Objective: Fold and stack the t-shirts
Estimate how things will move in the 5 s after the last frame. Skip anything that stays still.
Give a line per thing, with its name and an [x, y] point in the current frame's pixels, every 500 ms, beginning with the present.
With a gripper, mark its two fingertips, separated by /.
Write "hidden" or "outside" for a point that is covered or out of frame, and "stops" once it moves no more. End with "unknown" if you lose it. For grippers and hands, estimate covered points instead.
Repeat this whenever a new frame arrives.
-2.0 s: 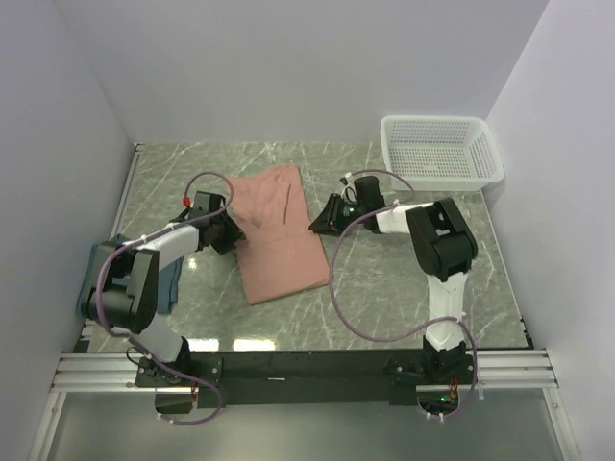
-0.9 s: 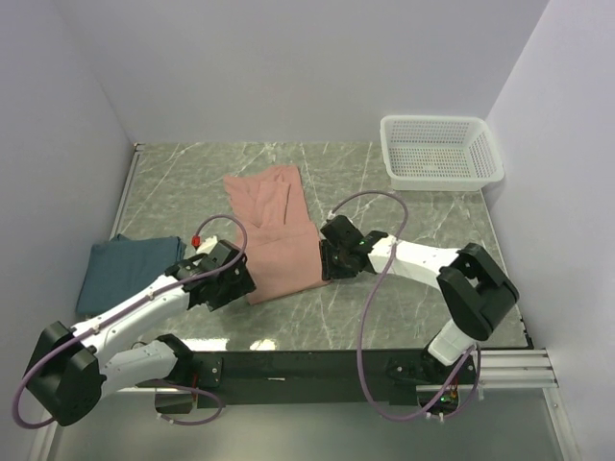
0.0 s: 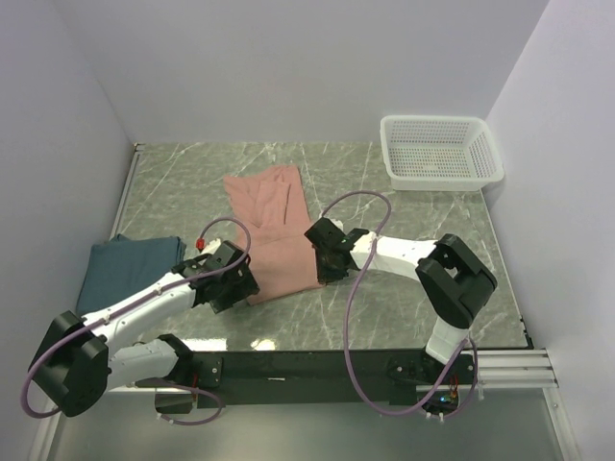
pink printed t-shirt: [277, 233] [277, 233] [277, 233] [277, 234] [294, 269] [302, 278] [300, 267] [297, 262] [294, 257] stops
robot's left gripper: [232, 304]/[256, 291] [239, 306]/[258, 295] [244, 305]/[258, 298] [258, 299]/[259, 299] [265, 353]/[265, 353] [270, 310]/[270, 310] [257, 276]/[257, 276] [253, 248]/[253, 248] [251, 241]/[251, 241] [229, 242]/[256, 230] [254, 241]/[269, 235]
robot's right gripper: [323, 283]/[326, 283] [322, 283]/[322, 283] [321, 283]/[321, 283] [321, 283]/[321, 283] [351, 333]/[351, 333] [360, 296]/[360, 296] [344, 256]/[344, 256] [331, 227]/[331, 227] [323, 225]/[323, 225] [328, 225]/[336, 225] [298, 228]/[303, 228]

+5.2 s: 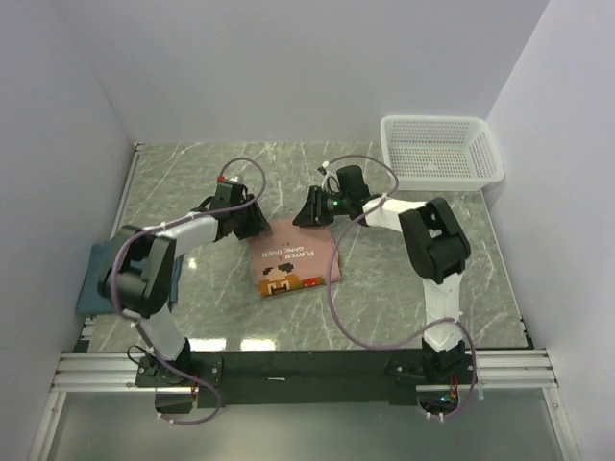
robot's left gripper: [258, 232]/[269, 227] [257, 222]/[276, 212] [266, 252]/[278, 247] [249, 281]/[256, 275] [250, 218]/[256, 213] [241, 222]/[246, 217] [194, 205]/[218, 186] [181, 255]/[208, 236] [181, 259]/[207, 240] [189, 261]/[215, 243] [219, 265]/[240, 245]
robot's right gripper: [294, 223]/[299, 224] [308, 213]/[312, 216] [306, 253]/[309, 255] [323, 271]/[325, 274] [315, 239]/[317, 241] [324, 245]/[326, 248] [302, 234]/[311, 232] [248, 291]/[260, 277] [255, 297]/[264, 284] [259, 289]/[260, 288] [264, 272]/[264, 272]

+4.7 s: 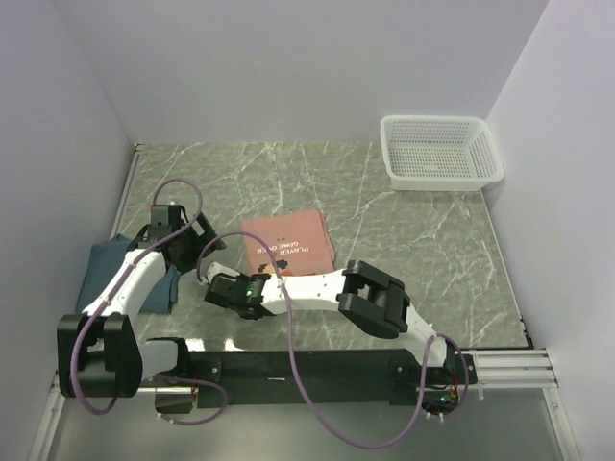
pink printed t-shirt: [287, 250] [287, 250] [288, 248] [283, 246] [260, 243] [224, 253] [188, 266] [160, 268] [146, 266] [136, 270] [131, 272]
robot's left gripper: [200, 264]/[225, 246] [234, 262]/[250, 241] [257, 268]/[273, 246] [260, 255]/[260, 255] [227, 244]/[227, 244] [194, 248]/[194, 248] [163, 244]/[163, 244] [132, 247]/[132, 247] [115, 250]/[115, 250] [101, 258]/[101, 258] [84, 254]/[107, 250]
robot's right gripper: [260, 289]/[260, 289] [264, 263]/[264, 263] [264, 270]/[264, 270] [263, 274]/[263, 274] [267, 292]/[286, 276] [314, 292]/[338, 279] [317, 284]/[340, 270] [319, 286]/[341, 271] [320, 286]/[342, 270] [321, 287]/[343, 271] [325, 281]/[349, 267]

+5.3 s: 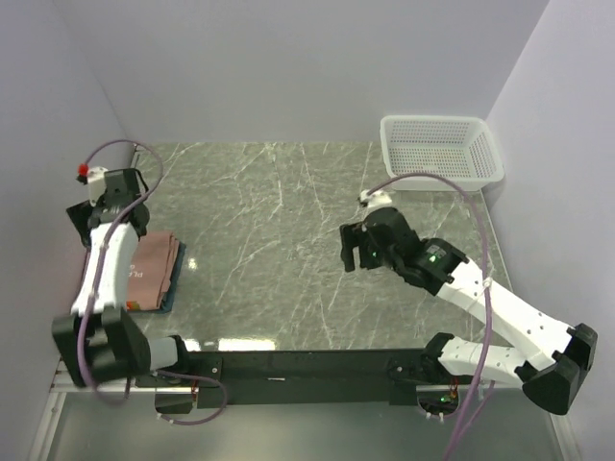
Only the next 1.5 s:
robot's left gripper: [85, 243]/[116, 228] [113, 213]/[152, 195] [79, 271]/[115, 251] [73, 281]/[106, 258]
robot's right gripper: [343, 254]/[370, 247] [432, 214]/[467, 227] [460, 250]/[491, 264] [448, 245]/[479, 254]

